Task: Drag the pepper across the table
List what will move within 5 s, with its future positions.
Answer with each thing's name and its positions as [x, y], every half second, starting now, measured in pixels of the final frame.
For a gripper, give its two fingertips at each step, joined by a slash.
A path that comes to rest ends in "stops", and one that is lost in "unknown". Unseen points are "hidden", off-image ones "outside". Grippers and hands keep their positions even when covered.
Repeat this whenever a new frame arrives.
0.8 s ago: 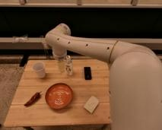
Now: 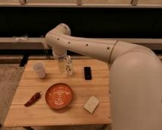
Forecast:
robot's right gripper: [62, 72]/[57, 57] [62, 72]/[57, 57] [62, 72]/[57, 57] [62, 72]/[57, 57] [62, 72]/[57, 57] [54, 80]/[47, 64] [39, 93]/[29, 78] [36, 97]/[26, 83] [37, 98]/[27, 86] [39, 99]/[29, 86] [39, 98]/[31, 86]

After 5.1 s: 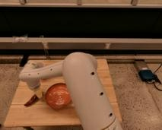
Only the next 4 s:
dark red chili pepper: [33, 99] [32, 99] [32, 98] [34, 96] [40, 93] [45, 89] [49, 87] [52, 85] [54, 84]
robot's right gripper: [39, 98]/[31, 87] [38, 95]/[35, 91] [37, 92]/[37, 92] [41, 90]/[40, 90] [46, 88]/[46, 87] [52, 85]/[52, 84] [57, 84]/[56, 81] [62, 86]/[57, 76] [65, 85]/[61, 73]

